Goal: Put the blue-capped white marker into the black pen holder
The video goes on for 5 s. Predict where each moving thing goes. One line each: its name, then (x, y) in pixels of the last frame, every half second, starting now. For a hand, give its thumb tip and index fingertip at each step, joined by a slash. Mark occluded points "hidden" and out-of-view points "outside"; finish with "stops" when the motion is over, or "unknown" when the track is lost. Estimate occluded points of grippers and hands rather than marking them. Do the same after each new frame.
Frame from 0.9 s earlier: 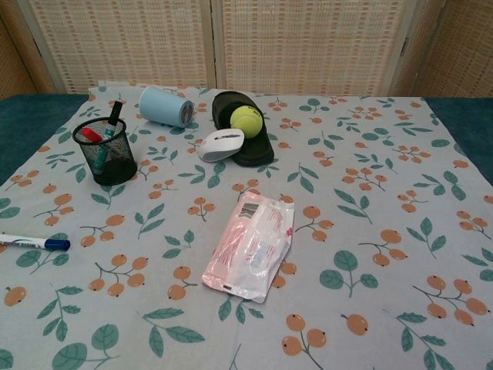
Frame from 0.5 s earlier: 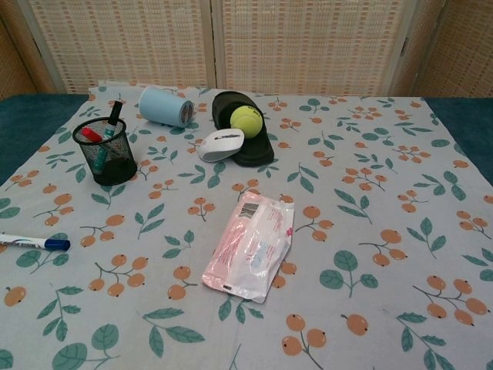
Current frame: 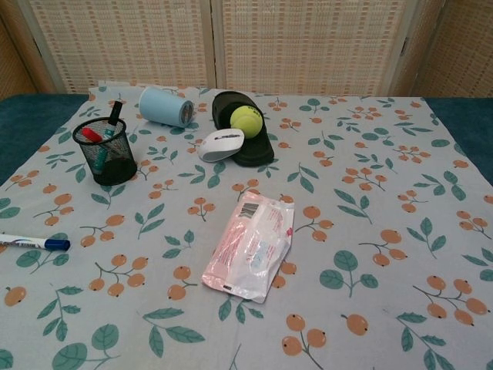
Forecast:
blue-capped white marker: (26, 241) (26, 241) (26, 241) (26, 241) (23, 245) (14, 248) (7, 226) (1, 127) (27, 56) (78, 57) (89, 84)
black robot hand: outside outside (10, 254)/(52, 209) (21, 260)/(57, 222) (33, 262)/(58, 238) (30, 257)/(44, 246) (20, 236)/(31, 226) (4, 133)/(10, 121) (25, 44)/(34, 38) (72, 38)/(82, 35) (78, 52)/(91, 36)

